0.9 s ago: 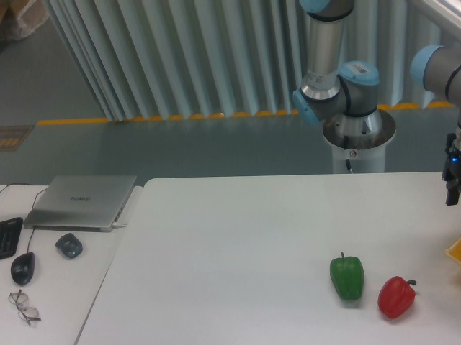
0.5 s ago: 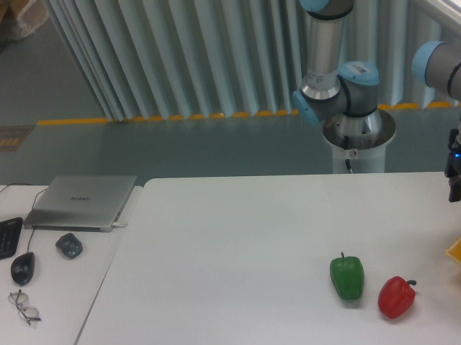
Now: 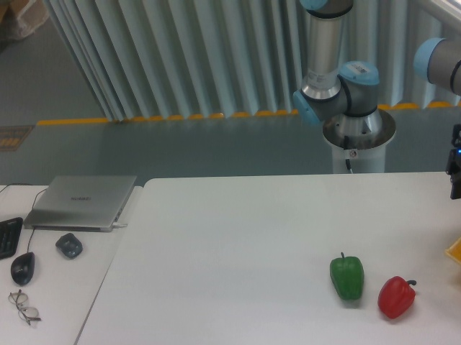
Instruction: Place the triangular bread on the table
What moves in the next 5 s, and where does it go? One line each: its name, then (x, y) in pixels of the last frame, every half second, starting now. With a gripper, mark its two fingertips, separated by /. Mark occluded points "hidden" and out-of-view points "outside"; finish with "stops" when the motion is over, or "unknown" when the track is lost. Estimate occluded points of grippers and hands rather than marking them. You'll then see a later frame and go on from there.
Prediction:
gripper: outside/(458, 198) outside outside outside outside outside outside outside outside outside outside

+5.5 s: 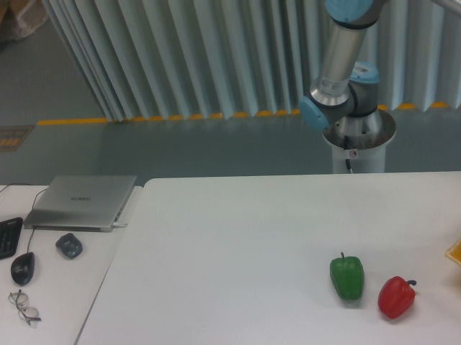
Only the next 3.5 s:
triangular bread: hidden hidden (399, 218) (355, 211) (360, 239) stops
gripper: outside outside (418, 214)/(418, 214) (373, 209)/(371, 207) (384, 219)/(365, 193) (410, 225)/(390, 199) (455, 224)/(443, 192) outside/(450, 196)

